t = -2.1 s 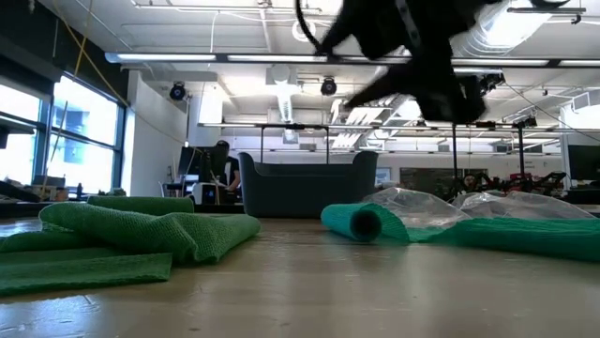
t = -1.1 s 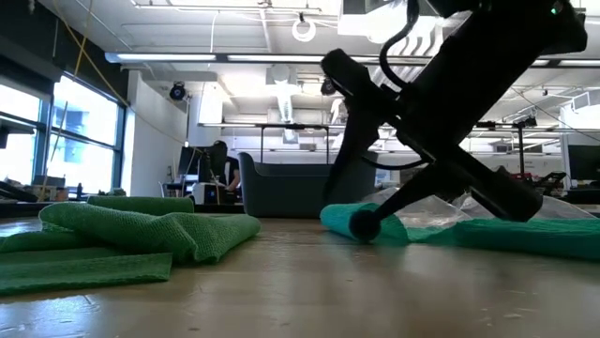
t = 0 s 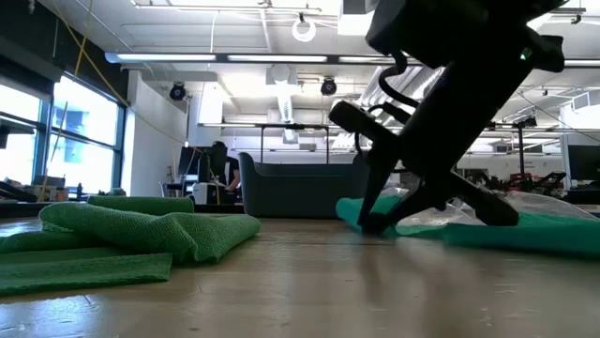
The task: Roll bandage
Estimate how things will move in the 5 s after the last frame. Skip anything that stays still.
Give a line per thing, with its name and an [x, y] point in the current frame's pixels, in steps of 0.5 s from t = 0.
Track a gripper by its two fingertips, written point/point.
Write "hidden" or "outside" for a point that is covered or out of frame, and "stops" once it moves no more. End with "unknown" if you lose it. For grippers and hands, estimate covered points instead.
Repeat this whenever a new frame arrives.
teal bandage roll: [469, 229] [473, 223] [440, 195] [407, 166] [399, 113] [391, 112] [388, 111] [385, 112] [383, 105] [374, 88] [365, 72]
right gripper: [361, 224]/[376, 226] [375, 195]/[384, 193] outside outside outside outside outside outside outside outside outside

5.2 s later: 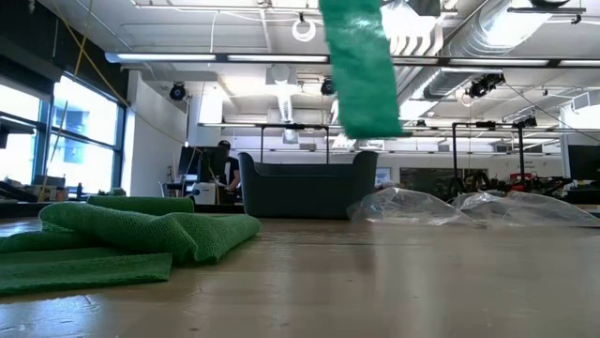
teal bandage roll: [362, 66] [367, 113] [371, 160] [368, 199] [357, 204] [382, 197] [329, 50] [286, 13] hidden hidden hidden
left gripper: outside outside outside [290, 60]/[300, 56] [291, 86]/[300, 81] [292, 58]/[301, 53] outside outside outside outside outside
right gripper: outside outside outside outside [495, 228]/[563, 223] [558, 242]/[587, 241] outside outside outside outside outside

